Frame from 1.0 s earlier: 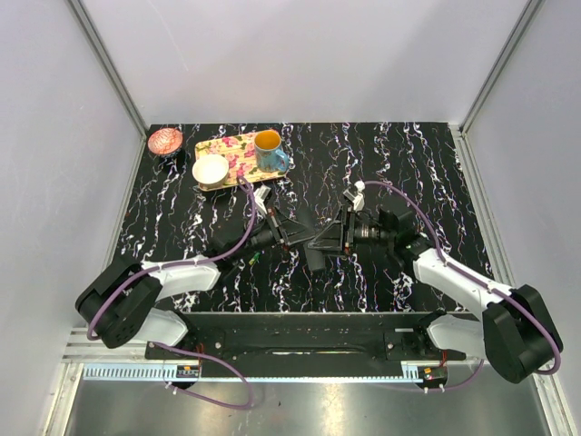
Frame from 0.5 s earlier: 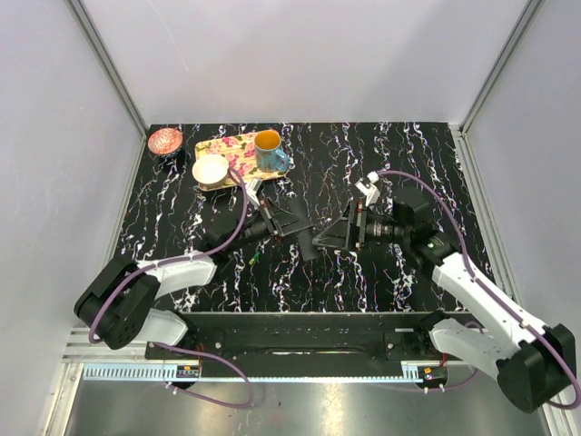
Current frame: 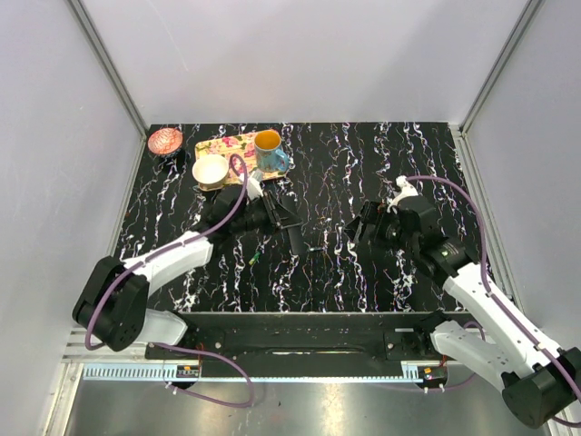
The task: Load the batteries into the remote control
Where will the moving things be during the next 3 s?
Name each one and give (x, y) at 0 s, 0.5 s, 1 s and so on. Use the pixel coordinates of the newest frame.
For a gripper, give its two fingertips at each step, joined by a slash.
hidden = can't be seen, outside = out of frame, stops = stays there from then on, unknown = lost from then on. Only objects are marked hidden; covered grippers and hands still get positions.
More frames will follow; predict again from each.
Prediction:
left gripper: (301, 224)/(296, 217) (284, 221)/(290, 218) (272, 219)/(286, 220) (278, 222)/(292, 224) (285, 224)/(300, 226) (274, 210)/(284, 205) (232, 213)/(219, 177)

